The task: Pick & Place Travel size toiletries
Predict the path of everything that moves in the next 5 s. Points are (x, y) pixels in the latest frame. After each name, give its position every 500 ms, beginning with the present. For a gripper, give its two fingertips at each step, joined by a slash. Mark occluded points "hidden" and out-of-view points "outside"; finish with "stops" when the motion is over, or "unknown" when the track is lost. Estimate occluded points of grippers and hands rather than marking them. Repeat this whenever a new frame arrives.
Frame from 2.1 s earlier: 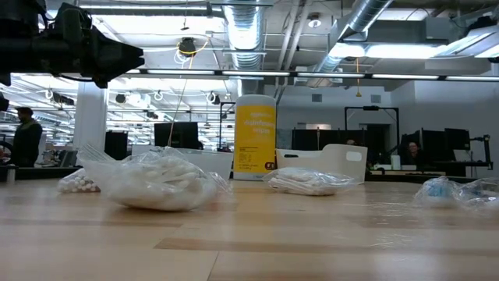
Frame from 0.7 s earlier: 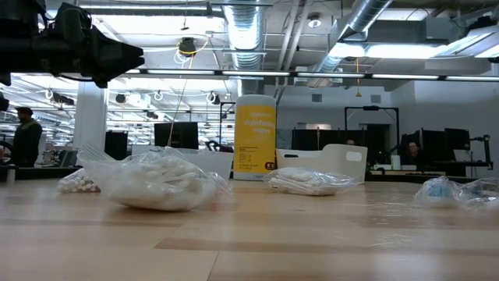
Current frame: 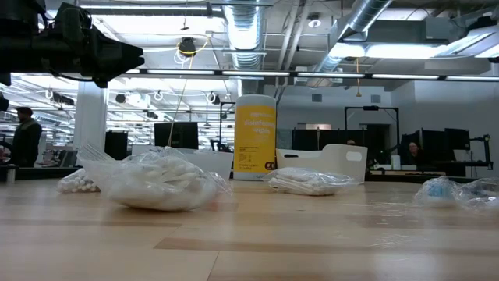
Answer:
wrapped blue toothbrush: (460, 191) (460, 191) (460, 191) (460, 191) (460, 191) (460, 191) (451, 182) (406, 133) (342, 86) (311, 91) (320, 124)
robot's right gripper: outside outside outside (413, 7)/(377, 24) (429, 123)/(395, 131) outside/(452, 186) (480, 206)/(458, 203) (446, 170)/(441, 171) (338, 82)/(337, 84) (309, 103)/(310, 104) (322, 127)/(323, 128)

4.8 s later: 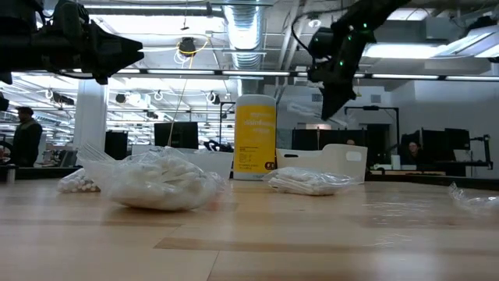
wrapped blue toothbrush: (317, 116) (320, 138) hidden hidden hidden hidden hidden hidden hidden hidden hidden
wrapped blue toothbrush: (491, 205) (491, 205) (491, 205) (491, 205) (491, 205) (491, 205) (490, 206) (471, 198) (393, 107) (320, 72) (324, 123)
robot's right gripper: (323, 119)/(324, 120) (321, 144)/(323, 145) (323, 150)/(327, 151) (332, 68)/(334, 75) (414, 62)/(397, 81) outside/(474, 136) outside (456, 196)/(450, 196) (344, 83)/(343, 85) (297, 47)/(297, 48) (301, 116)/(302, 117)

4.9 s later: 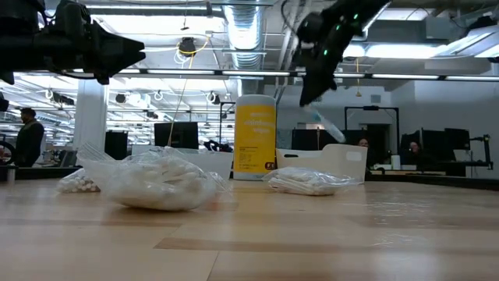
wrapped pink toothbrush: (192, 190) (192, 190) (192, 190) (192, 190) (192, 190) (192, 190) (192, 190) (192, 190) (192, 190) (205, 145) (223, 85)
robot's left gripper: (146, 56)/(145, 48) (146, 55)/(145, 48) (146, 55)/(145, 48) (147, 56)/(146, 49) (148, 59)/(147, 50) (149, 39)/(145, 24) (194, 68)/(194, 53) (205, 144)/(181, 137) (204, 196)/(173, 200) (207, 183)/(204, 184) (234, 92)/(234, 92)
robot's right gripper: (301, 105)/(302, 106) (300, 134)/(303, 135) (294, 80)/(304, 87) (250, 41)/(263, 59) (221, 108)/(242, 125) (225, 48)/(241, 71) outside outside outside outside outside

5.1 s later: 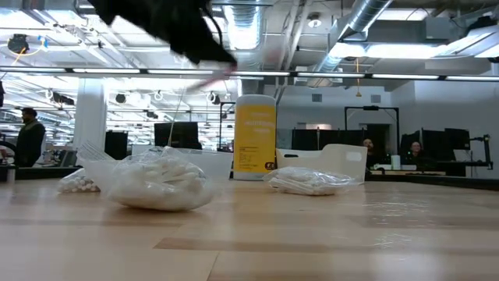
wrapped pink toothbrush: (226, 73) hidden hidden (223, 9) (283, 67) hidden hidden hidden hidden hidden hidden
wrapped teal toothbrush: hidden hidden hidden hidden hidden hidden hidden hidden hidden (37, 194) (92, 124)
robot's left gripper: (236, 61)/(236, 61) outside outside outside (210, 7)/outside (190, 49)/(189, 35) (165, 54)/(144, 29) (81, 130)/outside outside outside (126, 77)/(123, 74)
robot's right gripper: outside outside outside outside (274, 41)/(276, 43) (311, 125)/(314, 125) (309, 126)/(321, 129) (313, 76)/(325, 83) (315, 75)/(327, 82) (315, 25)/(325, 39) outside

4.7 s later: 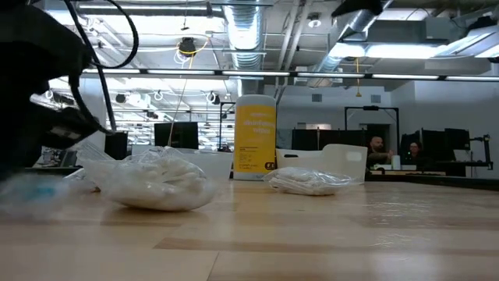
wrapped teal toothbrush: (37, 194) (129, 78) (190, 8) (207, 8) (221, 5) (229, 3) hidden (278, 34) (325, 119) hidden hidden
bulky clear bag of white toiletries: (156, 181) (166, 180) (172, 180) stops
robot's left gripper: (8, 200)/outside (175, 10)/(175, 8) outside outside outside outside outside (226, 4)/outside (200, 26)/(205, 9) (177, 73)/(180, 53) (131, 129)/(140, 119)
robot's right gripper: outside/(331, 17) outside outside outside outside outside outside (270, 13)/(271, 17) (309, 101)/(312, 102) (305, 123)/(315, 125) (311, 31)/(319, 40)

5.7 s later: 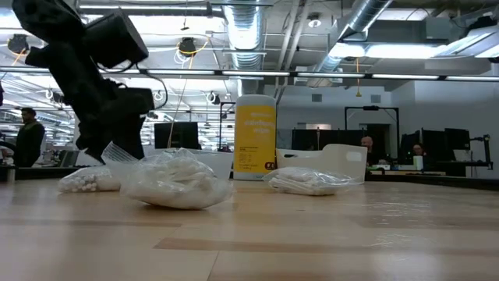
cotton swab vanity pack: (92, 180) (97, 177) (90, 178) (168, 121) (186, 101) (180, 132) (184, 158) hidden hidden hidden hidden
robot's left gripper: (132, 176)/(145, 171) (125, 189)/(134, 188) (134, 173)/(134, 173) (185, 96)/(185, 96) (192, 77)/(192, 77) (189, 103)/(191, 102) (204, 81)/(214, 76) (244, 75)/(252, 60) (263, 142)/(277, 130) (268, 166)/(285, 157) (270, 188)/(285, 181)

